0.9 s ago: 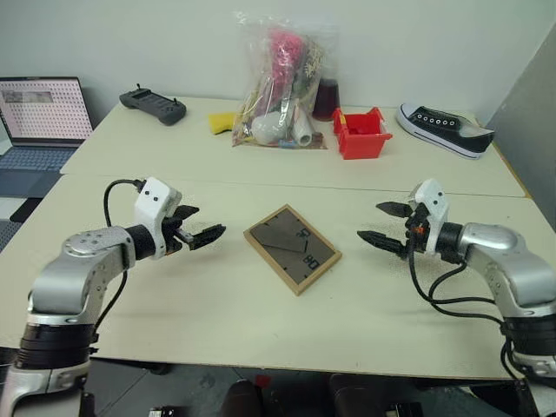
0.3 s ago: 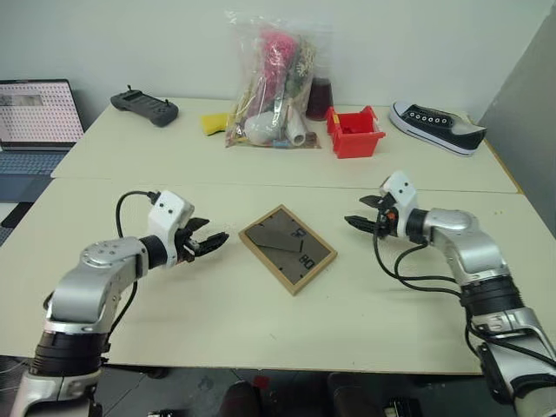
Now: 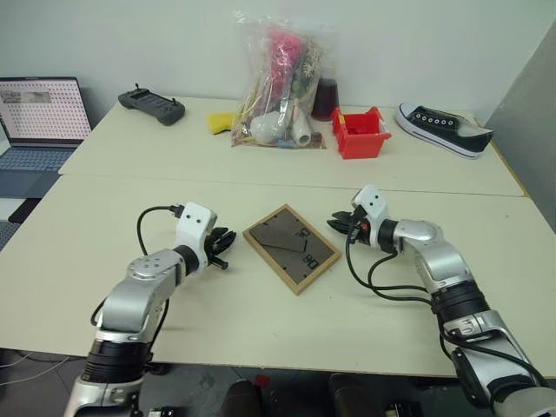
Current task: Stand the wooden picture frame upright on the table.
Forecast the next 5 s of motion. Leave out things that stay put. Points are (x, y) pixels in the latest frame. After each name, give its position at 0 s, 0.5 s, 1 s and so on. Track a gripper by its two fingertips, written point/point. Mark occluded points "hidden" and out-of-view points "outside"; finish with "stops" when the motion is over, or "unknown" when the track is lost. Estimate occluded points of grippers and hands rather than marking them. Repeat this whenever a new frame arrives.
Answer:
wooden picture frame: (291, 249) (294, 256) (296, 262) (296, 262) (287, 266) (282, 271) (280, 261) (275, 232) (273, 219) (272, 222) (282, 225)
left gripper: (228, 229)/(236, 234) (247, 242)/(252, 245) (255, 247)/(259, 251) (256, 266)/(258, 265) (278, 277)/(282, 273) (291, 288)/(296, 286) (287, 287)/(291, 284) (279, 263)/(282, 261) (275, 254)/(279, 250) (275, 256)/(278, 253) (285, 256)/(289, 254)
right gripper: (332, 215)/(327, 222) (336, 233)/(332, 237) (344, 245)/(342, 247) (342, 243)/(341, 245) (319, 254)/(317, 256) (318, 250)/(315, 252) (324, 235)/(320, 239) (302, 200)/(291, 218) (281, 196)/(257, 219) (307, 204)/(292, 231) (337, 180)/(328, 215)

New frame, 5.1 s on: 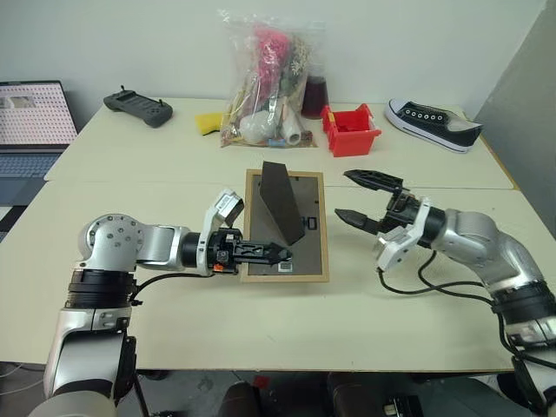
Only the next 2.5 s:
wooden picture frame: (285, 226) (294, 239) (295, 240) (304, 225) (295, 210) (293, 203)
left gripper: (288, 256)/(292, 254) (296, 270)/(301, 268) (298, 267)/(304, 265) (268, 239)/(278, 234) (242, 227)/(266, 240) (234, 223)/(262, 244)
right gripper: (343, 174)/(334, 210) (313, 186)/(318, 216) (313, 198)/(319, 214) (321, 204)/(325, 215) (303, 228)/(308, 225) (297, 237)/(301, 227)

